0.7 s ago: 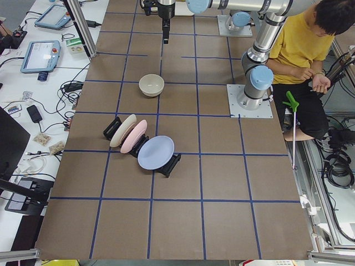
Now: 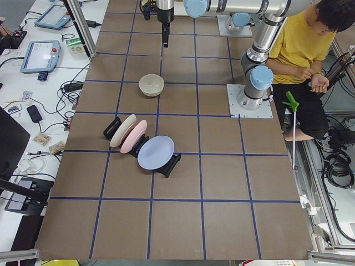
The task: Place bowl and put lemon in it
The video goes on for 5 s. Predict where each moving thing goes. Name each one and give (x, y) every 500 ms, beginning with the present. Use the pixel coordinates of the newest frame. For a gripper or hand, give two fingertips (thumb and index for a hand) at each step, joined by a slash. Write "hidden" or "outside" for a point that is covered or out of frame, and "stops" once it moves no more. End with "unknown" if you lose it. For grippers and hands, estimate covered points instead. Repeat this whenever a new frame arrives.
cream bowl: (151, 85) (151, 85) (151, 85) (151, 85) (151, 85) (151, 83) (154, 69) (159, 52) (161, 50) stops
right gripper: (165, 47)/(165, 44) (156, 70)/(156, 66) (147, 93)/(146, 88) (147, 97)/(146, 93) (149, 96)/(149, 94) (148, 93)/(148, 91) (153, 79)/(153, 77) (160, 61)/(159, 59) (158, 59)/(157, 56) (154, 60)/(154, 56) (156, 56)/(156, 51)
hand on the right: (328, 85)/(325, 92) (329, 84)/(326, 91) (330, 83)/(327, 90) (330, 80)/(327, 87) (330, 77)/(327, 84) (330, 78)/(326, 86) (330, 79)/(327, 87) (331, 80)/(328, 87) (327, 82)/(324, 89) (323, 85)/(320, 91) (318, 88)/(314, 92)

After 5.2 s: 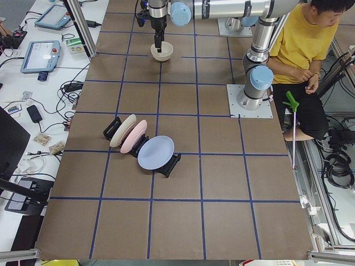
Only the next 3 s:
right gripper: (159, 52)/(159, 48) (161, 49)/(161, 45) (164, 46)/(164, 42) (165, 44)/(165, 41) (165, 44)/(165, 41) (165, 44)/(165, 41) (162, 43)/(162, 40)

